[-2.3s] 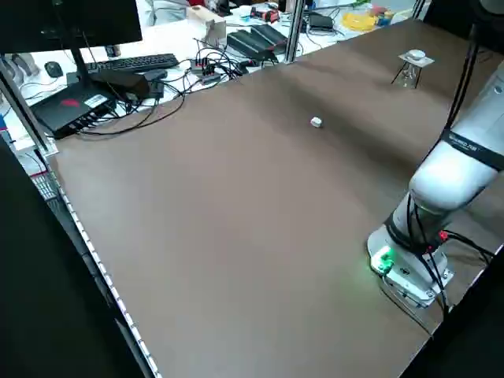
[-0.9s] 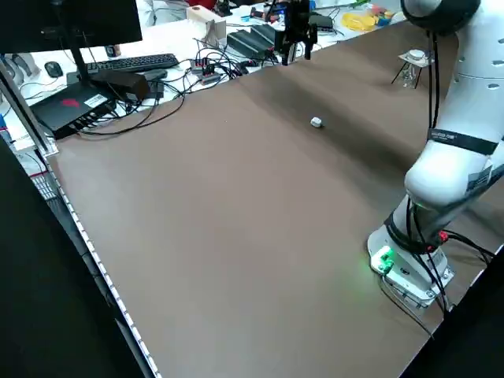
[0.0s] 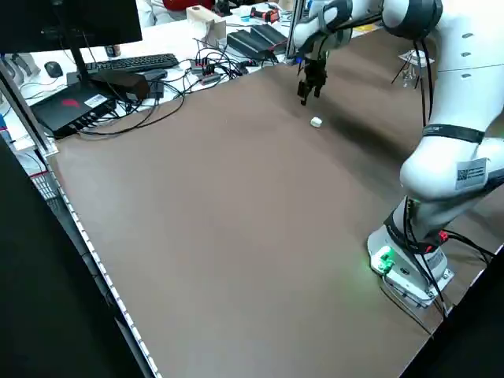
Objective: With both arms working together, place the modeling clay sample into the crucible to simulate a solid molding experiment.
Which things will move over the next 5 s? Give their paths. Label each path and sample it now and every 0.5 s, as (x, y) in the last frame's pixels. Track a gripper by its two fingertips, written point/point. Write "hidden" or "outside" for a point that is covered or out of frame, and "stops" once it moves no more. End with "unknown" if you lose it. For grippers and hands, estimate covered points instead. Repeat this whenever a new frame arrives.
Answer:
white modeling clay lump: (316, 122) (316, 122) (316, 122) (316, 122) (315, 122) (315, 121) (314, 117) (315, 107) (315, 97) (318, 84) (333, 71)
white crucible dish: (417, 54) (417, 54) (417, 54) (417, 54) (417, 54) (417, 54) (417, 53) (417, 50) (418, 47) (410, 48) (395, 55)
left gripper: (303, 105)/(317, 97) (309, 117)/(320, 108) (312, 125)/(322, 117) (313, 127)/(320, 120) (313, 127)/(319, 119) (313, 126)/(317, 119) (313, 122)/(317, 115) (313, 112)/(317, 105) (313, 101)/(317, 95) (316, 89)/(320, 82) (332, 75)/(335, 68)
right gripper: (419, 38)/(428, 33) (418, 47)/(426, 42) (418, 53)/(424, 49) (419, 54)/(424, 50) (419, 54)/(423, 51) (420, 54)/(422, 51) (420, 52)/(422, 50) (420, 49)/(423, 47) (420, 46)/(423, 43) (413, 48)/(416, 45) (400, 55)/(402, 53)

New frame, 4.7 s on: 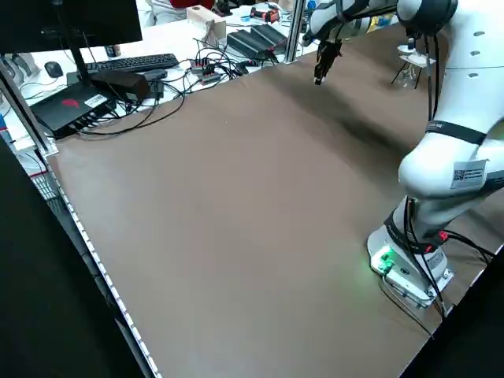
white modeling clay lump: (319, 80) (340, 66) (355, 58) (362, 56) (364, 55) (366, 55) (368, 56) (368, 58) (368, 60) (375, 53) (383, 46)
white crucible dish: (406, 49) (390, 59) (379, 66) (376, 70) (375, 69) (373, 67) (370, 65) (370, 64) (369, 62) (376, 55) (383, 47)
left gripper: (317, 84)/(321, 77) (339, 71)/(342, 64) (355, 62)/(358, 55) (362, 61)/(363, 53) (366, 60)/(364, 52) (368, 60)/(366, 52) (371, 60)/(368, 53) (373, 60)/(367, 50) (375, 61)/(366, 47) (353, 57)/(350, 45) (329, 53)/(332, 43)
right gripper: (410, 49)/(413, 46) (395, 59)/(397, 57) (384, 66)/(387, 65) (382, 70)/(385, 68) (381, 69)/(384, 68) (379, 68)/(382, 66) (377, 66)/(380, 64) (376, 64)/(379, 63) (375, 63)/(378, 62) (382, 56)/(384, 54) (389, 47)/(392, 45)

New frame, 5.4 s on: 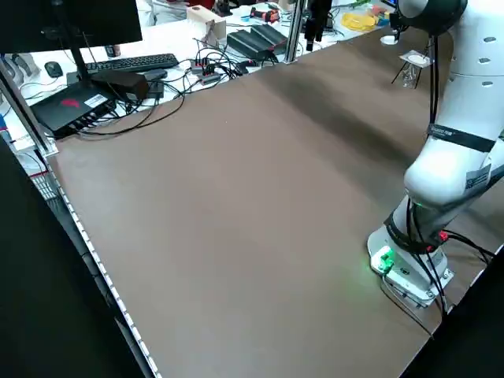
white modeling clay lump: (389, 39) (404, 37) (412, 40) (417, 45) (418, 49) (417, 52) stops
white crucible dish: (389, 41) (404, 39) (412, 41) (417, 46) (418, 50) (417, 53) stops
left gripper: (309, 50)/(318, 42) (286, 43)/(305, 36) (279, 35)/(301, 29) (279, 27)/(302, 21) stops
right gripper: (395, 40)/(398, 39) (410, 38)/(412, 36) (417, 40)/(419, 38) (420, 44)/(422, 42) (421, 47)/(423, 45) (420, 50)/(422, 48) (419, 51)/(423, 49) (419, 50)/(424, 48) (418, 49)/(424, 46) outside outside

